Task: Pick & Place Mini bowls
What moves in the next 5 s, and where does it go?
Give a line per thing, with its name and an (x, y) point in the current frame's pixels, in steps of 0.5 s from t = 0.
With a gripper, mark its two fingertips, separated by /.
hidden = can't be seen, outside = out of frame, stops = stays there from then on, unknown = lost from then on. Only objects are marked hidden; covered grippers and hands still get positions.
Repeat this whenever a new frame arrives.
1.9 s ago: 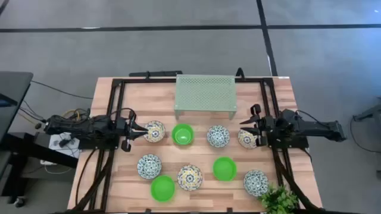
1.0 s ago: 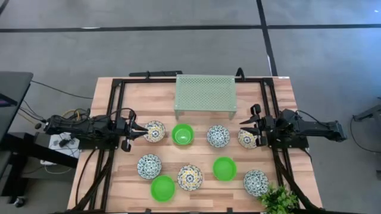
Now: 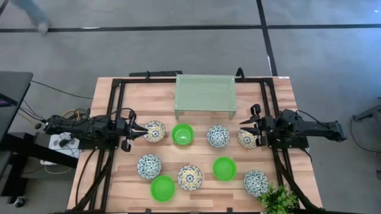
robot's left gripper: (148, 131)/(148, 133) (148, 131)/(148, 133) (148, 131)/(148, 133) (148, 131)/(148, 133) (148, 131)/(148, 133) (148, 130)/(148, 132) (148, 124)/(148, 128) (162, 130)/(162, 135) (156, 139)/(157, 143) (156, 137)/(157, 142) (157, 138)/(157, 138)
robot's right gripper: (240, 128)/(239, 124) (240, 128)/(239, 124) (240, 128)/(239, 124) (240, 128)/(239, 124) (240, 128)/(239, 124) (242, 126)/(241, 122) (243, 123)/(242, 118) (234, 129)/(232, 121) (221, 135)/(219, 128) stops

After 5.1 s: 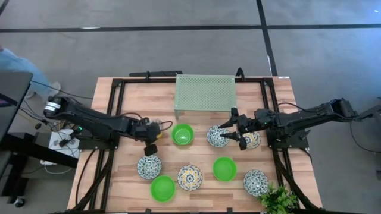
yellow patterned bowl: (153, 130) (158, 112) (178, 102) (184, 93) stops
robot's left gripper: (157, 138)/(157, 138) (162, 121)/(162, 122) (179, 113)/(179, 114) (182, 101)/(182, 102) (180, 100)/(180, 101) (182, 99)/(181, 102) (184, 99)/(183, 106) (170, 118)/(169, 124) (160, 123)/(160, 128) stops
robot's right gripper: (220, 135)/(218, 128) (219, 134)/(218, 127) (219, 129)/(218, 122) (218, 127)/(218, 121) (219, 128)/(218, 122) (219, 129)/(218, 122) (218, 128)/(217, 121) (204, 140)/(203, 134) (188, 149)/(187, 143) (185, 145)/(184, 140) (185, 142)/(185, 142)

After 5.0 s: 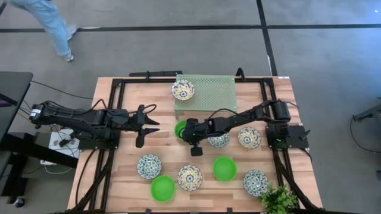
green bowl: (185, 131) (193, 128) (205, 102) (210, 91) (210, 87) (210, 88) (208, 89) stops
robot's right gripper: (185, 142)/(185, 142) (192, 140)/(192, 140) (203, 111)/(203, 111) (206, 99)/(206, 99) (205, 97)/(205, 97) (205, 98)/(205, 98) (203, 99)/(203, 98) (201, 101)/(201, 101) (202, 102)/(203, 100) (201, 101)/(202, 96) (213, 118)/(214, 111)

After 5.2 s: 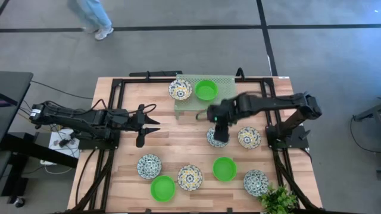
blue-green patterned bowl: (218, 136) (218, 136) (218, 136) (218, 136) (219, 134) (220, 133) (222, 121) (225, 108) (228, 94) (229, 92) hidden
robot's right gripper: (217, 129)/(218, 123) (216, 145)/(218, 140) (214, 148)/(215, 143) (214, 148)/(215, 143) (214, 148)/(215, 145) (216, 144)/(216, 144) (224, 119)/(224, 118) (227, 103)/(227, 102) (226, 102)/(226, 101) (226, 103)/(226, 100) (223, 106)/(224, 101)

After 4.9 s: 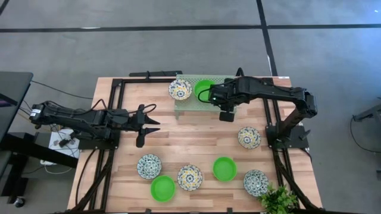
yellow patterned bowl: (249, 138) (249, 138) (248, 138) (246, 138) (245, 137) (224, 138) (203, 139) (189, 139) (186, 138) (183, 136) (180, 123)
robot's left gripper: (160, 124)/(160, 129) (160, 124)/(160, 129) (160, 124)/(160, 129) (160, 124)/(160, 128) (160, 124)/(160, 128) (169, 140)/(167, 145) (181, 142)/(179, 146) (181, 145)/(180, 149) (180, 145)/(180, 147) (180, 148)/(180, 148) (180, 137)/(180, 137)
robot's right gripper: (224, 104)/(224, 99) (232, 130)/(234, 124) (241, 147)/(243, 143) (243, 148)/(246, 144) (239, 149)/(240, 149) (210, 154)/(210, 154) (201, 152)/(201, 152) (196, 145)/(196, 145) (194, 145)/(194, 144) (195, 146)/(192, 142) (212, 134)/(211, 130)

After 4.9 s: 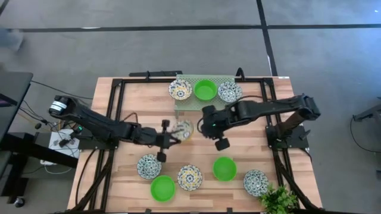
yellow patterned bowl: (182, 131) (175, 94) (174, 82) (177, 86) (178, 88) (178, 88) (178, 89) (178, 89) (183, 89) stops
robot's left gripper: (181, 141)/(181, 142) (177, 104)/(177, 104) (178, 93)/(178, 93) (179, 96)/(179, 97) (180, 96)/(181, 98) (180, 93)/(181, 97) (154, 91)/(154, 92) (166, 94)/(166, 94) (173, 94)/(173, 94) (171, 101)/(171, 101) (168, 117)/(169, 117)
robot's right gripper: (207, 136)/(205, 131) (215, 135)/(214, 130) (212, 132)/(211, 127) (211, 130)/(211, 125) (211, 129)/(211, 125) (211, 130)/(211, 125) (211, 130)/(211, 125) (211, 130)/(211, 125) (211, 129)/(211, 125) (211, 130)/(211, 125) (209, 151)/(209, 147)

